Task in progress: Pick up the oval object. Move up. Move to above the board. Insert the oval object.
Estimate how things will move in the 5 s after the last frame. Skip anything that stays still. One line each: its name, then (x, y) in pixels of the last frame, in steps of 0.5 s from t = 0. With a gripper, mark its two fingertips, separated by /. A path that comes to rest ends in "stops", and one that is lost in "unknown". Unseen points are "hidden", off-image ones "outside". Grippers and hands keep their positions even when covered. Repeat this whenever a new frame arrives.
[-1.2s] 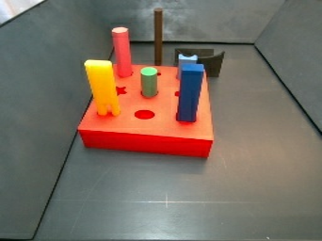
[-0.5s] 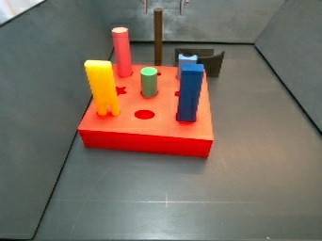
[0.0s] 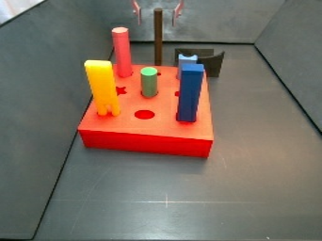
brown oval peg: (158, 38) (156, 38) (156, 38) (156, 35) (157, 22) (157, 9) hidden (152, 1) (152, 3) (155, 6) (158, 9)
gripper: (173, 26)/(143, 25) (164, 27)/(151, 27) (164, 28)/(151, 28) (165, 25)/(152, 25) (166, 6)/(151, 6) outside outside outside outside outside outside

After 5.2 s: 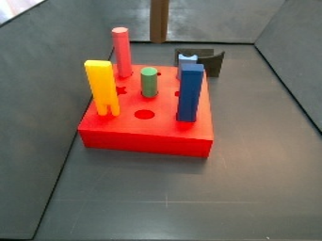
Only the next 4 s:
brown oval peg: (159, 10) (157, 17) (155, 25) (154, 36) (154, 53) (154, 70) (144, 73) (142, 79) (149, 88)
gripper: outside outside outside (166, 7)/outside (159, 43)/(154, 33) (155, 63)/(158, 52) (139, 69)/(147, 57) (139, 71)/(147, 60) (146, 90)/(153, 78)

